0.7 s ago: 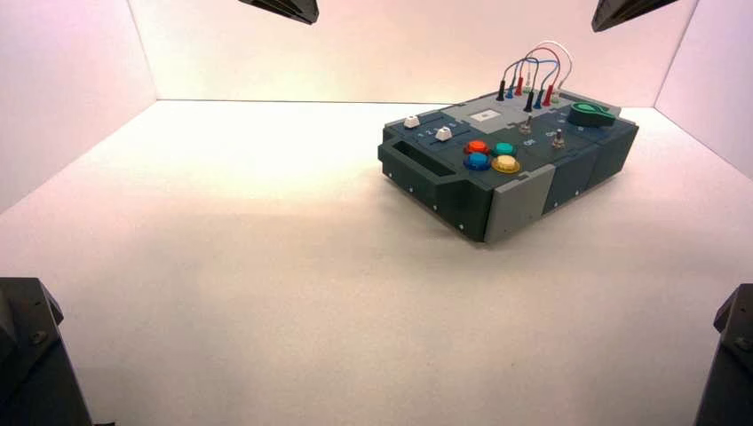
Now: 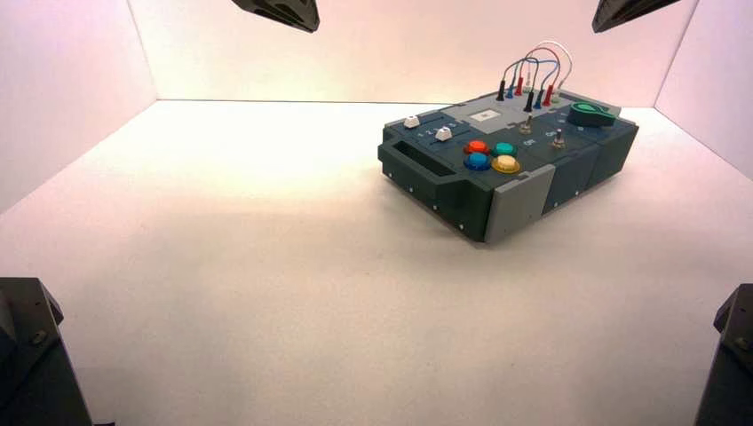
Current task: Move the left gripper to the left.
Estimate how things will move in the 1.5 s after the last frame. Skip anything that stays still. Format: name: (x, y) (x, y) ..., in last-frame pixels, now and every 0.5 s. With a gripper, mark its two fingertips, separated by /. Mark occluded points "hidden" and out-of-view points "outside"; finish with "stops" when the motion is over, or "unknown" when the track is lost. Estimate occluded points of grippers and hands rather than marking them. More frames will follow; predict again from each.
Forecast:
robot's left gripper: (304, 25)/(305, 24) outside outside outside

